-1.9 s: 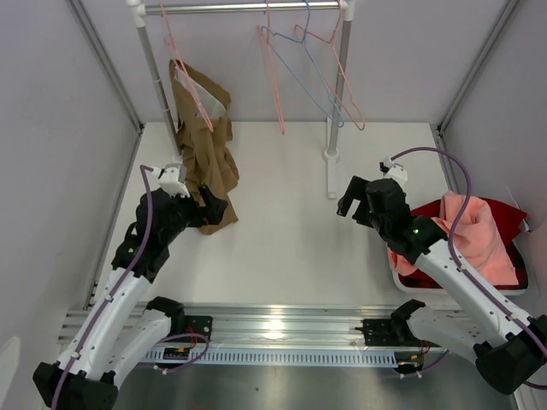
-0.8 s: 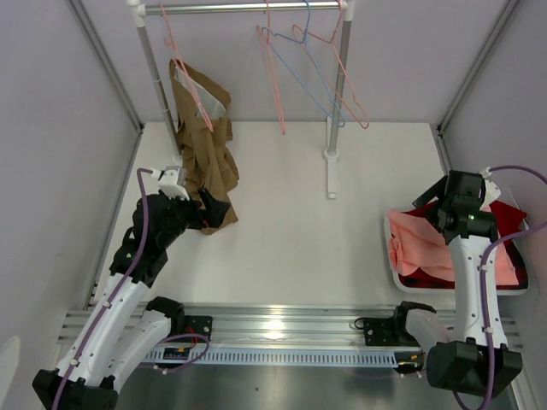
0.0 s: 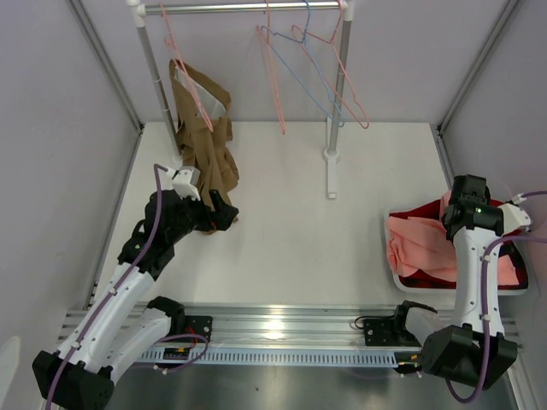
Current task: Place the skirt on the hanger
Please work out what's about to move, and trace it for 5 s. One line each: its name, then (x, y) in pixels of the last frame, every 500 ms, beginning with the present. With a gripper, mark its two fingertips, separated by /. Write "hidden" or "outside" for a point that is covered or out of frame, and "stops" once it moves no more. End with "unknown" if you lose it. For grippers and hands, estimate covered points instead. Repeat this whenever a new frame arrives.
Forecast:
pink skirt: (454, 244) (453, 244) (451, 225) (447, 189) (376, 205) (318, 213) (288, 219) (284, 241) (288, 255) stops
robot's left gripper: (211, 208)/(236, 209) (212, 208)/(237, 210) (211, 208)/(237, 210) (211, 208)/(237, 210) (208, 207)/(234, 208) (206, 207)/(232, 208) (207, 207)/(233, 209) (212, 215)/(237, 213) (209, 235)/(233, 228) (218, 237)/(240, 229) (237, 232)/(244, 229)
robot's right gripper: (459, 232)/(476, 263) (464, 235)/(480, 266) (468, 236)/(468, 236) (481, 173)/(482, 174) (391, 148)/(392, 148) (337, 182)/(338, 182) (301, 178)/(302, 177) (303, 246)/(317, 240) (281, 212)/(302, 205) (263, 227)/(279, 220) (283, 238)/(283, 238)

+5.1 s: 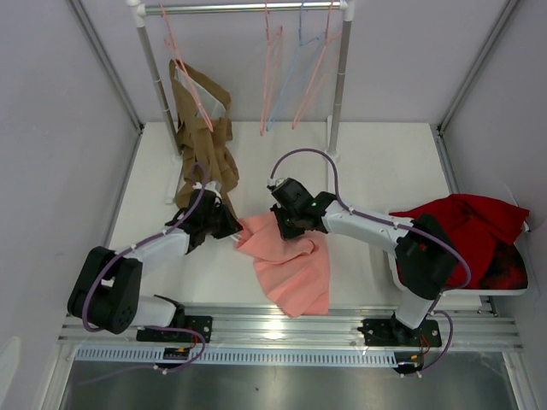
pink skirt: (290, 258) (295, 258) (297, 258) (300, 258) (292, 240) (276, 208) (302, 232) stops
robot's left gripper: (241, 228)/(241, 228) (233, 226)/(233, 226) (235, 247)/(235, 247) (234, 251)/(234, 251) (224, 200)/(224, 200) (223, 208)/(223, 208) (239, 266)/(239, 266) stops
robot's right gripper: (283, 235)/(283, 235) (288, 232)/(300, 229) (275, 215)/(295, 210) (296, 226)/(296, 226) (297, 167)/(297, 167) (314, 196)/(314, 196) (317, 263)/(336, 261) (297, 234)/(320, 228) (305, 272)/(313, 267) (322, 301)/(331, 297) (289, 237)/(313, 229)

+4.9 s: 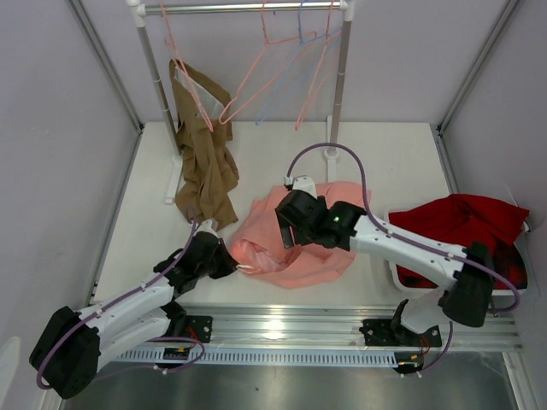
pink skirt: (302, 232) (302, 232) (305, 240) (308, 247) (309, 248) (309, 249) (309, 249) (310, 249) (311, 249) stops
robot's left gripper: (238, 265)/(238, 265) (238, 265)/(238, 265) (244, 269)/(244, 269) (242, 269)/(244, 269) (239, 270)/(251, 268) (244, 274)/(254, 271) (243, 273)/(254, 270) (244, 271)/(253, 268) (243, 270)/(257, 267) (248, 269)/(257, 267) (255, 256)/(255, 256)
robot's right gripper: (288, 237)/(313, 229) (309, 269)/(317, 265) (319, 303)/(320, 303) (308, 310)/(316, 307) (303, 301)/(311, 299) (280, 281)/(296, 275) (262, 266)/(282, 255) (277, 250)/(279, 249) (290, 234)/(290, 234) (300, 225)/(300, 225) (299, 235)/(307, 233)

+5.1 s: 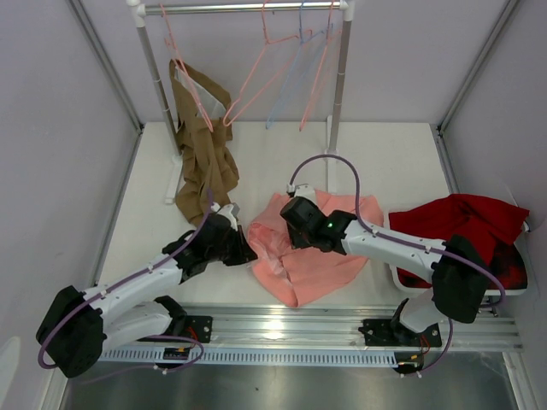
pink skirt: (311, 244) (312, 244) (311, 244) (310, 243) (305, 235) (293, 226) (291, 237) (292, 238) (294, 239) (293, 237) (292, 232)
robot's left gripper: (256, 256)/(256, 256) (255, 259)/(255, 259) (251, 259)/(251, 259) (247, 264)/(247, 264) (237, 246)/(237, 246) (232, 196)/(232, 196) (244, 258)/(244, 258) (251, 265)/(251, 265) (251, 264)/(251, 264) (247, 258)/(247, 258) (243, 250)/(243, 250)
robot's right gripper: (294, 239)/(306, 235) (271, 254)/(286, 248) (277, 263)/(291, 257) (291, 259)/(292, 259) (291, 223)/(291, 223) (309, 176)/(309, 176) (334, 259)/(334, 259) (320, 263)/(333, 264) (318, 272)/(334, 271) (333, 266)/(333, 266) (322, 240)/(322, 240)

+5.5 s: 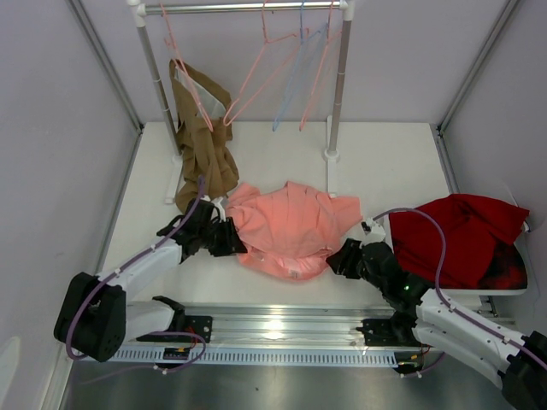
pink wire hanger: (266, 67) (266, 67) (266, 67) (266, 67) (266, 67) (266, 67) (265, 67) (266, 67) (263, 64) (259, 61) (253, 57)
robot's left gripper: (240, 252)/(246, 250) (235, 243)/(247, 243) (237, 220)/(250, 222) (234, 112)/(251, 113) (236, 56)/(255, 59) (251, 62)/(268, 67) (258, 63)/(271, 67) (260, 58)/(268, 60) (267, 58)/(274, 60) (268, 54)/(268, 54) (253, 46)/(253, 46)
robot's right gripper: (327, 259)/(338, 260) (329, 263)/(343, 265) (321, 252)/(338, 253) (320, 245)/(337, 246) (321, 238)/(339, 238) (322, 238)/(339, 238) (324, 247)/(340, 245) (325, 252)/(341, 250) (326, 252)/(341, 250) (327, 250)/(343, 248) (330, 248)/(345, 246)

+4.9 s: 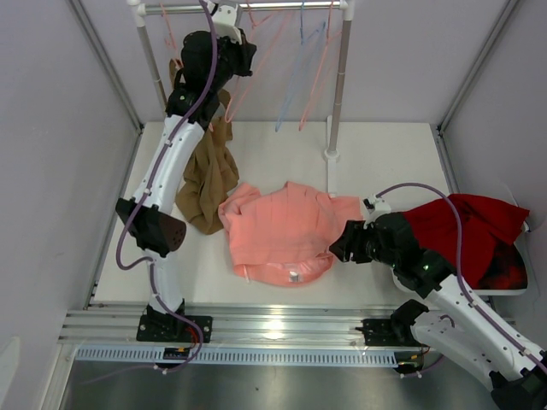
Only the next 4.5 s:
pink wire hanger: (256, 57) (242, 72) (237, 132) (235, 183) (233, 221) (231, 259) (231, 271) (234, 274) (237, 267) (239, 262)
robot's left gripper: (255, 47)/(255, 47) (240, 67)/(240, 67) (228, 113)/(228, 113) (234, 181)/(234, 181) (231, 219)/(231, 219) (233, 247)/(233, 247) (234, 262)/(234, 262) (239, 267)/(239, 267) (245, 255)/(245, 255) (246, 254)/(246, 254)
robot's right gripper: (330, 248)/(345, 246) (332, 247)/(346, 246) (334, 247)/(346, 246) (322, 253)/(330, 251) (313, 268)/(319, 265) (306, 261)/(314, 256) (309, 262)/(317, 256) (309, 257)/(317, 252) stops

